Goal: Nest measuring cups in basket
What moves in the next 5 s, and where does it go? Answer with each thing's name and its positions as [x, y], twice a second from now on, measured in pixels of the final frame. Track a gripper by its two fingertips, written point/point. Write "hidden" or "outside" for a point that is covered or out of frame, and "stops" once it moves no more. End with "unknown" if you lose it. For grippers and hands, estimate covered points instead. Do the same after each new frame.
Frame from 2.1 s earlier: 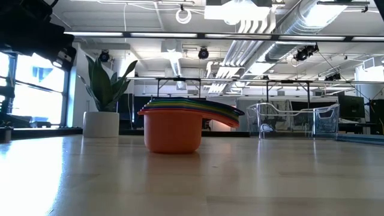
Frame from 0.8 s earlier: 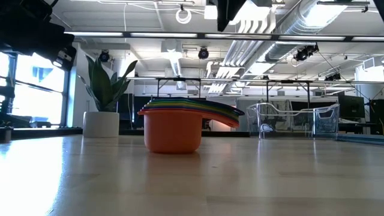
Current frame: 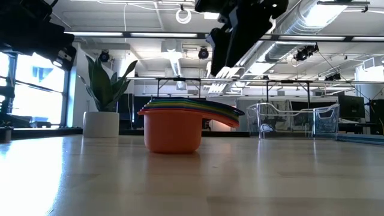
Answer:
stack of colorful measuring cups: [180, 123] [180, 123] [180, 123] [180, 123] [175, 121] [170, 120] [167, 119] [163, 118] [164, 116] [159, 112] [161, 100]
robot's right gripper: [228, 66]/[214, 74] [211, 87]/[199, 91] [208, 101]/[197, 105] [211, 126]/[199, 125] [208, 128]/[200, 126] [204, 127]/[201, 127] [203, 127]/[200, 126] [195, 124]/[195, 122] [195, 123]/[194, 122] [188, 119]/[188, 118] [186, 111]/[186, 111]

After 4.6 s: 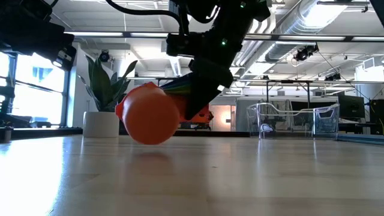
stack of colorful measuring cups: [158, 111] [161, 99] [169, 82] [191, 66] [221, 61] [242, 71] [262, 80] [279, 87] [290, 95] [297, 105] [304, 115]
robot's right gripper: [187, 118]/[187, 117] [186, 110]/[187, 109] [191, 85]/[191, 84] [214, 65]/[214, 65] [243, 57]/[243, 56] [256, 62]/[257, 61] [283, 73]/[283, 72] [298, 77]/[298, 76] [308, 83]/[308, 82] [315, 89]/[315, 88] [321, 105]/[322, 104]

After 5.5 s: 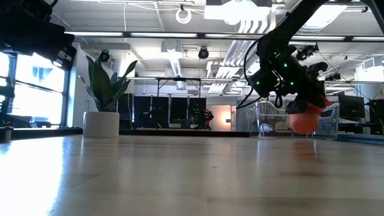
stack of colorful measuring cups: [307, 116] [304, 114] [299, 114] [285, 108] [269, 109] [266, 107] [265, 106] [261, 97] [264, 113] [264, 119] [264, 121]
clear plastic basket: [293, 119] [292, 118] [292, 121] [291, 119] [287, 116] [284, 121] stops
robot's right gripper: [323, 106]/[324, 105] [320, 105]/[320, 104] [317, 105]/[317, 104] [294, 95]/[294, 94] [282, 101]/[282, 100] [280, 98]/[280, 98] [278, 96]/[278, 95] [275, 91]/[275, 90] [276, 106]/[276, 105] [277, 112]/[277, 111] [277, 114]/[276, 110]

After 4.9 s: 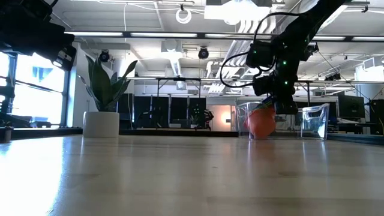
robot's right gripper: [277, 113]/[276, 111] [280, 117]/[278, 110] [281, 117]/[278, 109] [271, 102]/[274, 98] [248, 65]/[255, 69] [266, 56]/[268, 62] [284, 51]/[283, 59] [293, 72]/[291, 78] stops

